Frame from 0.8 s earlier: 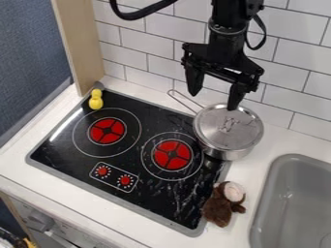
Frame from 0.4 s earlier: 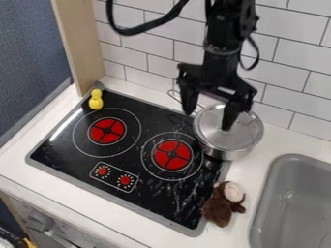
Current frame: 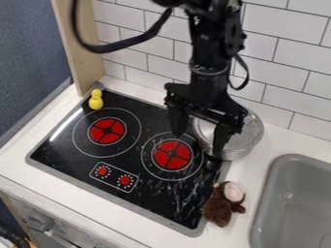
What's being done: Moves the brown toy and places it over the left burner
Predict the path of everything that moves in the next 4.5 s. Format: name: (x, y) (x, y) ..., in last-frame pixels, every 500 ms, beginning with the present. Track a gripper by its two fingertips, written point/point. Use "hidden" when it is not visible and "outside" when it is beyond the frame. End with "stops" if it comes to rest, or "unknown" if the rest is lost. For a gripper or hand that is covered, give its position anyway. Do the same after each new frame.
brown plush monkey: (223, 203) (223, 203) (223, 204) (222, 202) (198, 176) (175, 150) (131, 123) (102, 126) (80, 127) (81, 128)
black robot gripper: (178, 136)/(217, 152) (190, 173)/(231, 195) (205, 196)/(245, 224) (206, 196)/(237, 220) (186, 172)/(211, 190) (167, 147)/(186, 161) (125, 122)/(142, 130) (95, 126)/(112, 134) (73, 128)/(90, 135) (67, 129)/(97, 138)

